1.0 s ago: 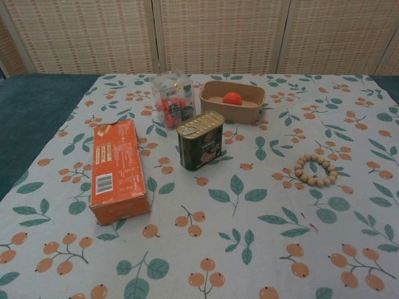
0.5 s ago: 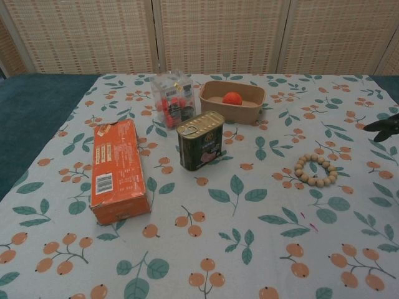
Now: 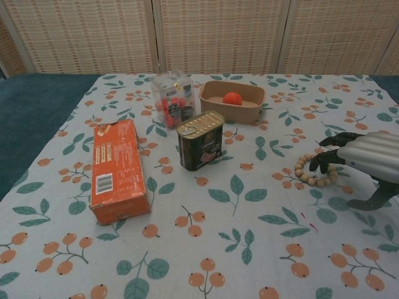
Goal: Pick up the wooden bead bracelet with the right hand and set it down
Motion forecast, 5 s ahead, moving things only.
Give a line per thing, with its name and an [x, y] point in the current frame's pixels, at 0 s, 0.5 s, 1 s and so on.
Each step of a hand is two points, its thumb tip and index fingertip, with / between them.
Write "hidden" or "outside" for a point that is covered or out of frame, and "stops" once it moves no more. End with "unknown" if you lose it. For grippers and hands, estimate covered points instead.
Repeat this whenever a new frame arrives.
wooden bead bracelet: [316, 170] [318, 171] [323, 175] [320, 171] [302, 164] [295, 124] [286, 135] [289, 138] [291, 144] [293, 145] [298, 148]
right robot hand: [348, 204]/[311, 169] [338, 199]/[315, 176] [331, 193]/[325, 180] [320, 182]/[319, 174] [300, 158]/[304, 154] [295, 113]/[292, 111] [297, 119]/[277, 119] [304, 114]/[280, 124] [306, 120]/[287, 131] [309, 125]/[293, 133] [302, 132]/[292, 136]

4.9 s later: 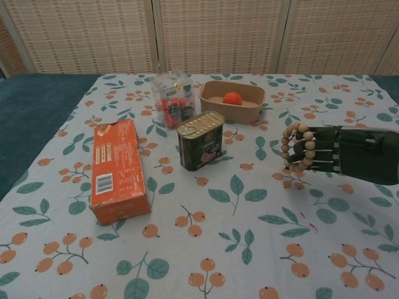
wooden bead bracelet: [298, 148] [297, 148] [300, 147] [302, 145] [302, 153] [300, 149] [299, 153] [305, 154] [314, 144] [315, 149] [312, 165]
right robot hand: [300, 133]/[292, 135] [310, 126]/[292, 137] [309, 130]/[298, 136] [303, 135]/[304, 133] [296, 140]/[301, 138] [315, 121]/[296, 138] [305, 139]/[299, 141] [306, 146]/[303, 143] [319, 145]/[315, 144] [327, 162]/[322, 160] [330, 193]/[311, 165]

